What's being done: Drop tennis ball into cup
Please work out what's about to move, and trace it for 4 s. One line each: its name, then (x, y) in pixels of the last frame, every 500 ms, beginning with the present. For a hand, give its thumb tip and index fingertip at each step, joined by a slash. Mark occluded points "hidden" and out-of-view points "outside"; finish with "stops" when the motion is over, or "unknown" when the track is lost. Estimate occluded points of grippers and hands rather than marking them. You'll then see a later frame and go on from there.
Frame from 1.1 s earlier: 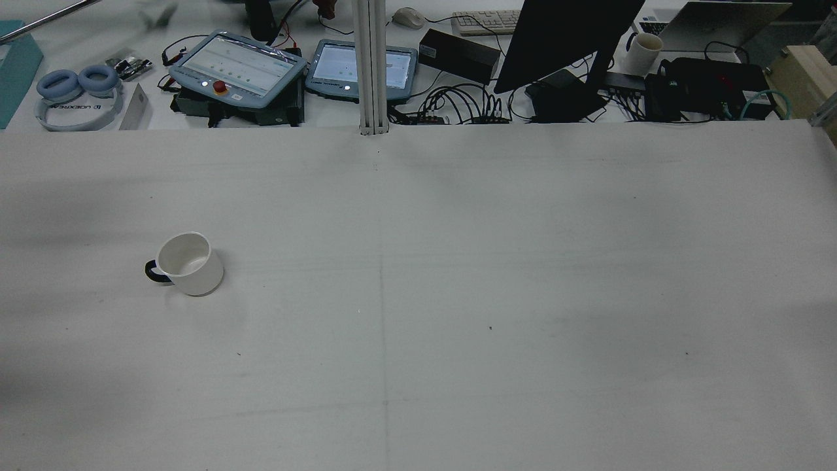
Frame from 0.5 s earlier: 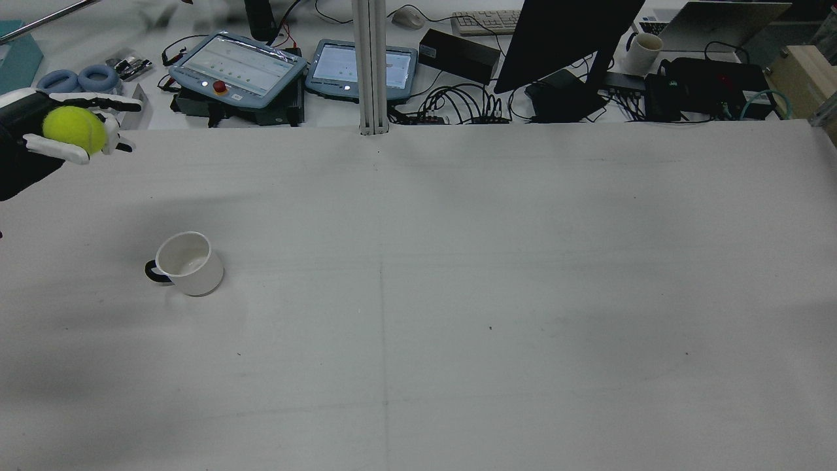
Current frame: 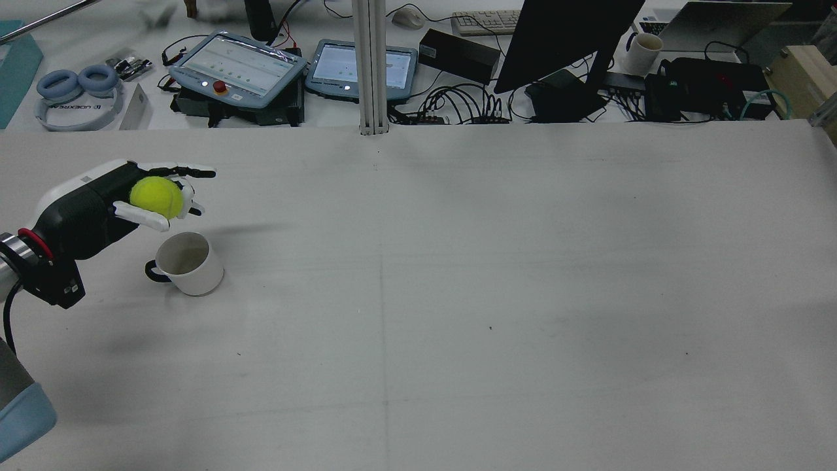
yellow tennis ball: (157, 199) (158, 190) (135, 157) (124, 164) (122, 169) (151, 197) (166, 224) (182, 252) (190, 267)
robot hand: (167, 225)/(213, 174) (170, 215)/(213, 166) (149, 180)/(191, 132) (138, 189)/(181, 135) (132, 194)/(179, 139) (161, 219)/(206, 165) (161, 206)/(198, 152) (162, 193)/(189, 138) (162, 186)/(184, 131)

